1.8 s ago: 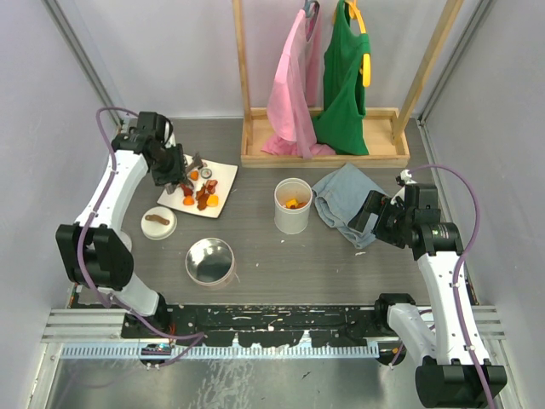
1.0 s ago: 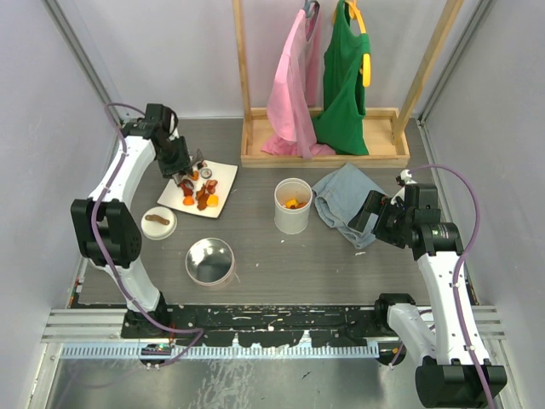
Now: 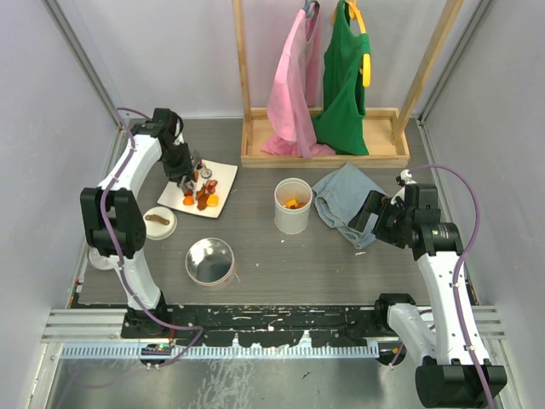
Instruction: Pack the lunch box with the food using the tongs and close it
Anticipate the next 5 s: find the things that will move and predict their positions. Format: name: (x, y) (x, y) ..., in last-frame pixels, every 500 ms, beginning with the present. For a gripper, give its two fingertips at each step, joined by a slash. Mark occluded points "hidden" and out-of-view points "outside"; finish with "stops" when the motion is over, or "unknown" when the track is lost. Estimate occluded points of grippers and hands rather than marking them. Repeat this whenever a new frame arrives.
metal tongs: (192, 170) (192, 171) (197, 174) (210, 175) (223, 177) (234, 182) (246, 189) (257, 196) stops
red-topped sushi piece: (200, 165) (202, 166) (211, 168) (229, 170) (248, 173) (264, 178) (278, 186) (291, 194) (290, 197) (288, 197) (285, 202)
robot's left gripper: (187, 183)/(194, 180) (188, 186)/(195, 183) (185, 184)/(192, 182) (188, 179)/(194, 177) (205, 186)/(210, 184) (225, 194)/(231, 194) (231, 196)/(236, 197) (243, 207)/(249, 209) (247, 210)/(253, 213) (245, 208)/(252, 210) (245, 206)/(254, 209)

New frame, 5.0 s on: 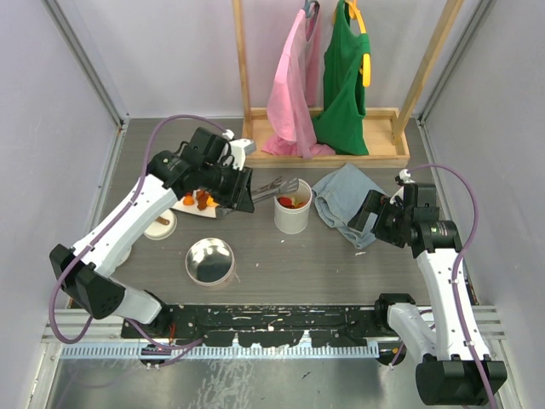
metal tongs: (261, 194) (243, 179) (212, 173) (177, 180) (175, 181) (173, 174) (174, 179) (174, 180) (172, 179) (173, 181) (176, 183)
robot's left gripper: (245, 206)/(253, 209) (230, 193)/(238, 196) (202, 187)/(211, 189) (169, 196)/(179, 194) (165, 194)/(175, 193) (162, 183)/(173, 183) (164, 188)/(173, 188) (163, 189)/(174, 189) (163, 191)/(171, 190) (162, 193)/(170, 193) (166, 199)/(174, 198)

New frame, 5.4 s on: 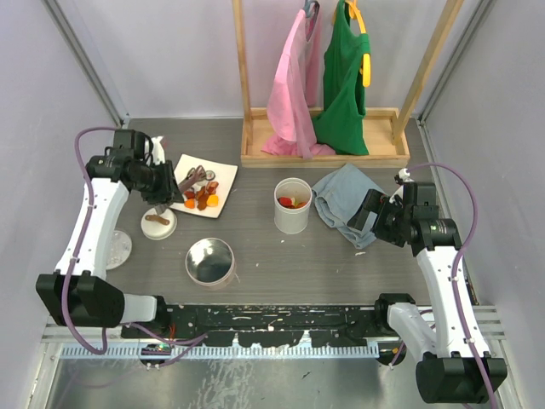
metal tongs: (181, 187) (184, 218) (187, 240) (189, 261) (191, 268) (192, 265) (190, 237) (196, 209) (199, 204) stops
white and black sushi piece: (199, 179) (205, 207) (209, 233) (212, 259) (217, 273) (226, 268) stops
robot's left gripper: (174, 202)/(182, 200) (177, 232)/(185, 230) (175, 258)/(183, 256) (178, 275)/(187, 274) (183, 283)/(192, 284) (182, 278)/(194, 279) (177, 252)/(189, 253) (184, 216)/(197, 217) (189, 213)/(201, 214) stops

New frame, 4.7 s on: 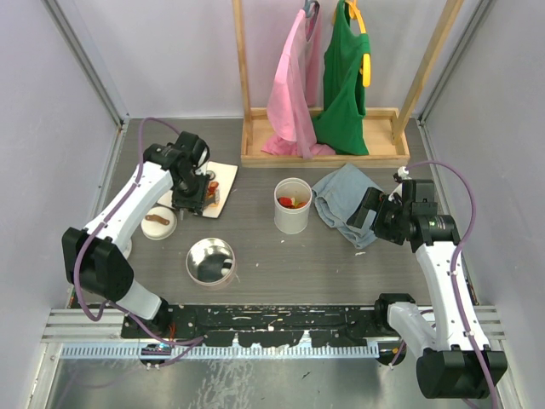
metal tongs: (199, 203) (198, 205) (196, 204) (193, 202) (188, 214) (185, 236) (184, 258) (186, 261) (190, 259) (193, 257) (189, 251)
yellow food piece: (212, 201) (211, 200) (209, 197) (209, 193) (207, 199) (207, 218) (208, 243) (211, 251) (217, 252) (223, 252) (224, 252)
robot's left gripper: (189, 212)/(200, 214) (187, 217)/(197, 218) (186, 217)/(195, 218) (184, 213)/(192, 214) (178, 225)/(186, 225) (174, 256)/(183, 255) (173, 275)/(181, 275) (177, 276)/(185, 275) (182, 273)/(190, 272) (186, 272)/(198, 271) (179, 265)/(191, 264)
robot's right gripper: (349, 222)/(376, 233) (349, 221)/(376, 232) (349, 221)/(376, 232) (349, 221)/(376, 232) (349, 221)/(376, 232) (355, 182)/(380, 197) (360, 188)/(380, 203) (356, 198)/(378, 213) (357, 201)/(380, 214) (358, 204)/(382, 216) (358, 205)/(383, 218)

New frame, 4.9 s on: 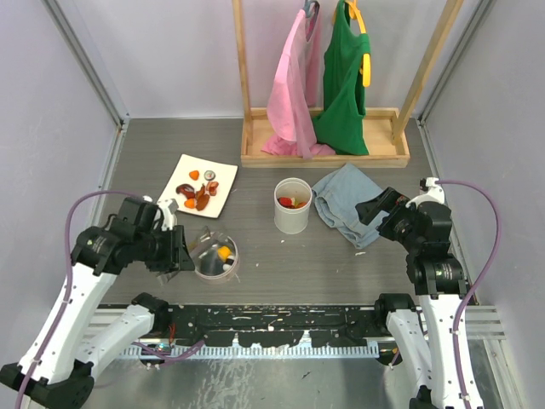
metal tongs: (191, 252) (179, 239) (189, 208) (191, 205) (191, 204) (191, 204) (191, 204) (190, 202) (189, 199) (188, 211) (186, 228)
brown chicken piece: (203, 201) (203, 201) (203, 201) (203, 201) (203, 201) (203, 201) (203, 201) (204, 198) (208, 193) (212, 199) (211, 213)
robot's left gripper: (180, 267)/(193, 266) (168, 252)/(181, 251) (175, 218)/(188, 221) (177, 211)/(188, 214) (177, 212)/(189, 215) (178, 214)/(189, 217) (181, 215)/(190, 218) (180, 207)/(188, 210) (179, 208)/(188, 211) (180, 220)/(189, 222) (176, 239)/(185, 240)

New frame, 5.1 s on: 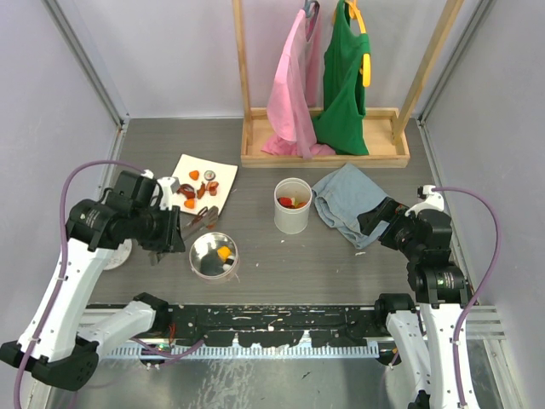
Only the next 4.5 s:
metal tongs: (185, 233) (182, 250) (180, 259) (184, 257) (186, 256) (187, 253) (187, 239) (200, 216) (201, 198) (200, 196)
brown chicken piece: (211, 217) (208, 239) (205, 248) stops
robot's left gripper: (174, 247)/(183, 248) (170, 268)/(179, 268) (168, 274)/(177, 274) (174, 268)/(183, 269) (174, 267)/(184, 269) (173, 266)/(185, 268) (171, 252)/(183, 254) (185, 225)/(197, 228) (186, 205)/(199, 207) (190, 205)/(201, 207)

